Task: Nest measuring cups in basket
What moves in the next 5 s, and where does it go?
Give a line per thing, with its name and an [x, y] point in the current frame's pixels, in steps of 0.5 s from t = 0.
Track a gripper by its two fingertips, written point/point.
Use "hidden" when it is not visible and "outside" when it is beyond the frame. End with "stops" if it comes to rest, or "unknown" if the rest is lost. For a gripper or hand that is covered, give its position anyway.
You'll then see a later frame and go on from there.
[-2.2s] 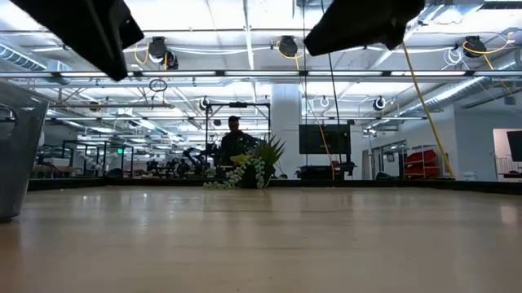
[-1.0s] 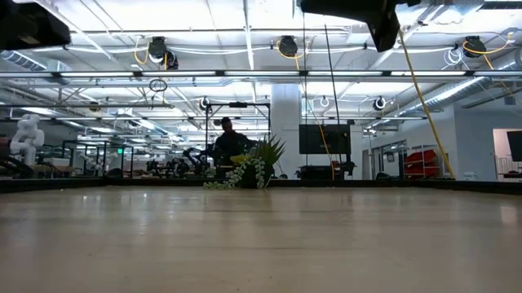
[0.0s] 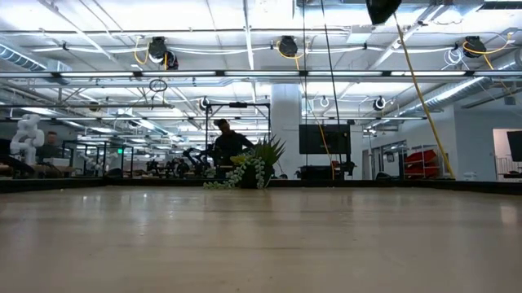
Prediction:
robot's left gripper: outside outside [159, 16]/[155, 11] [162, 76]/[159, 72] [153, 84]/[149, 80] [147, 86]/[144, 83] [132, 78]/[132, 78] [124, 67]/[124, 67] stops
robot's right gripper: outside outside [389, 57]/[388, 57] [404, 108]/[404, 108] [405, 107]/[405, 107] [414, 114]/[414, 114] [417, 92]/[417, 92] [430, 59]/[430, 59] [415, 73]/[415, 73] [413, 79]/[413, 79] [410, 84]/[410, 84]

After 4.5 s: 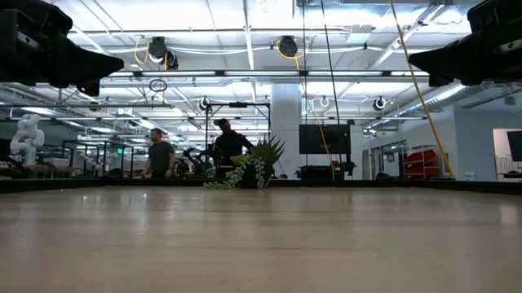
robot's left gripper: [123, 67]/[123, 67] [123, 67]/[122, 67] [123, 68]/[122, 68] [123, 67]/[122, 67] [122, 67]/[121, 67] [112, 65]/[112, 64] [112, 65]/[110, 63] [116, 68]/[115, 67] [122, 70]/[122, 70] [124, 67]/[122, 66] [124, 65]/[122, 64]

